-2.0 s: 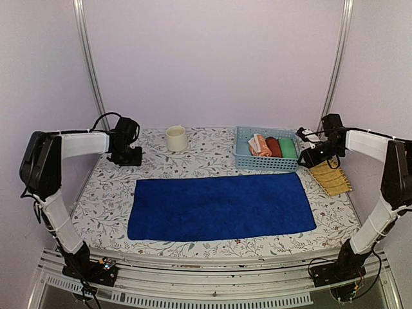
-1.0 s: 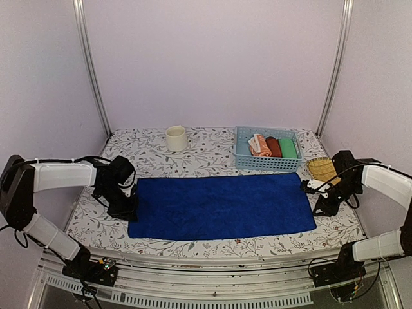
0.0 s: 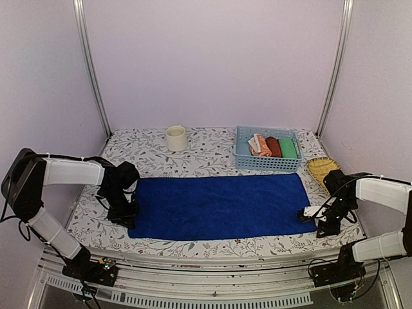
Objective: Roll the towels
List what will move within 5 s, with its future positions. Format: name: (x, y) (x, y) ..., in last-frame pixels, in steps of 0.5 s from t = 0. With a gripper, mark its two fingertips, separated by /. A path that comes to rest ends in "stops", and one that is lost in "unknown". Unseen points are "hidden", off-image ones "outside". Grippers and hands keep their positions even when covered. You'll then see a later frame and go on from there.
green rolled towel: (288, 147) (288, 147) (288, 147) (288, 147) (288, 147) (288, 147) (287, 147) (283, 142) stops
robot's left gripper: (132, 231)/(134, 231) (134, 199)/(135, 199) (135, 216)/(135, 216) (135, 236)/(135, 236) (121, 247)/(121, 247) (129, 210)/(137, 210) (120, 186)/(128, 183) (132, 183)/(136, 181) (130, 187)/(136, 186) (133, 188)/(133, 188) (132, 189)/(132, 189)
robot's right gripper: (318, 236)/(319, 231) (313, 213)/(314, 206) (312, 227)/(314, 221) (314, 231)/(316, 224) (322, 240)/(322, 234) (309, 200)/(310, 193) (287, 171)/(290, 167) (284, 164)/(288, 161) (286, 169)/(291, 165) (289, 168)/(295, 165) (289, 175)/(295, 171)

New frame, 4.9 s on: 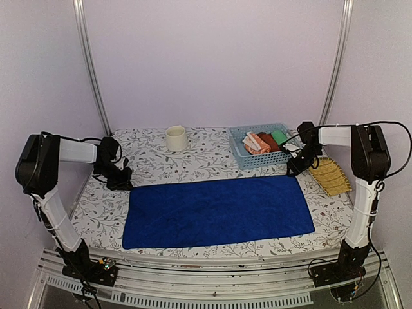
blue towel: (217, 211) (217, 211) (218, 206) (219, 201) (218, 198) (218, 202) (219, 207) (219, 212) (220, 214) stops
robot's left gripper: (132, 189)/(132, 189) (132, 189)/(132, 189) (132, 182)/(132, 182) (129, 172)/(129, 172) (127, 170)/(127, 170) (125, 176)/(125, 176) (124, 191)/(124, 191) (122, 205)/(122, 205) (124, 213)/(124, 213) (121, 218)/(121, 218) (123, 226)/(123, 226)
robot's right gripper: (289, 174)/(295, 171) (290, 175)/(294, 173) (296, 168)/(296, 168) (298, 162)/(298, 162) (300, 155)/(300, 155) (303, 168)/(303, 168) (310, 178)/(310, 178) (313, 192)/(313, 192) (314, 200)/(315, 199) (316, 204)/(316, 204) (316, 212)/(316, 211)

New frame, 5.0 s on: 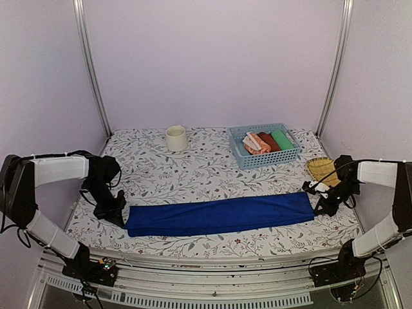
blue towel: (221, 216) (221, 216) (221, 216) (221, 216) (221, 216) (221, 216) (221, 216) (217, 206) (216, 195) (217, 184) (218, 180)
robot's left gripper: (123, 226)/(123, 226) (117, 214)/(125, 212) (125, 200)/(132, 199) (128, 205)/(135, 204) (130, 206)/(136, 205) (128, 207)/(134, 205) (131, 208)/(135, 207) (131, 194)/(131, 194) (127, 185)/(127, 185) (129, 167)/(136, 165) (135, 177)/(137, 176)
robot's right gripper: (316, 212)/(316, 211) (316, 210)/(319, 202) (308, 186)/(312, 183) (304, 192)/(308, 188) (303, 194)/(307, 191) (303, 195)/(306, 192) (303, 195)/(306, 192) (303, 191)/(304, 191) (301, 177)/(301, 177) (297, 164)/(300, 163) (297, 174)/(301, 171)

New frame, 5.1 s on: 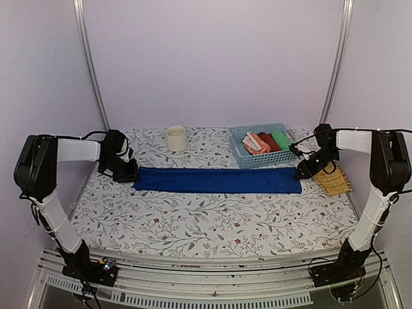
blue towel: (218, 180) (216, 189) (212, 200) (211, 200) (211, 199) (208, 197) (207, 197) (209, 197) (216, 195) (218, 194) (219, 193)
robot's left gripper: (138, 180)/(140, 179) (138, 194)/(141, 193) (124, 220)/(127, 219) (128, 195)/(129, 194) (134, 192)/(134, 192) (130, 185)/(131, 185) (127, 179)/(130, 178) (126, 185)/(129, 184) (125, 186)/(128, 185) (125, 186)/(129, 185) (127, 195)/(130, 194)
robot's right gripper: (296, 177)/(299, 175) (297, 194)/(299, 191) (304, 206)/(307, 203) (299, 185)/(302, 182) (285, 178)/(289, 176) (284, 177)/(289, 175) (289, 187)/(294, 185) (287, 194)/(293, 190) (297, 188)/(304, 185) (297, 183)/(298, 183) (300, 177)/(301, 177)

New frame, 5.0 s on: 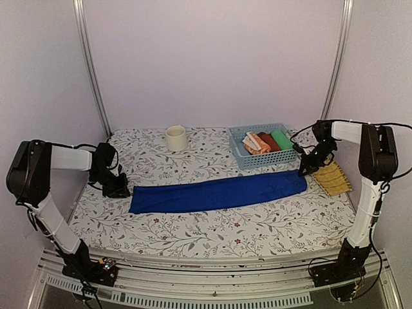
blue towel: (220, 193) (218, 192) (210, 194) (202, 194) (195, 195) (202, 193) (227, 190) (245, 188) (231, 189) (218, 192) (211, 194)
robot's left gripper: (126, 196)/(130, 195) (128, 198)/(132, 196) (131, 198)/(135, 197) (133, 198)/(137, 197) (133, 198)/(137, 197) (133, 198)/(137, 197) (137, 198)/(140, 197) (158, 200)/(161, 200) (151, 200)/(155, 199) stops
robot's right gripper: (300, 175)/(300, 175) (292, 161)/(292, 161) (262, 168)/(263, 168) (237, 164)/(238, 165) (203, 174)/(203, 174) (253, 156)/(253, 156) (302, 158)/(302, 159) (321, 151)/(321, 151) (276, 156)/(277, 156) (221, 172)/(221, 172) (187, 180)/(187, 180)

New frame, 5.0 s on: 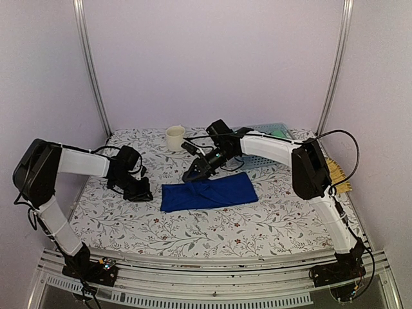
robot's left gripper: (149, 200)/(152, 199) (149, 200)/(152, 199) (146, 199)/(151, 198) (166, 181)/(175, 182) (182, 181)/(190, 185) (179, 184)/(182, 185) (169, 182)/(169, 182) (156, 183)/(162, 183) (167, 194)/(173, 192) (174, 196)/(176, 195) (170, 184)/(170, 184)
robot's right gripper: (186, 180)/(186, 180) (177, 186)/(178, 187) (178, 187)/(183, 189) (209, 178)/(213, 174) (235, 190)/(240, 185) (235, 193)/(240, 188) stops

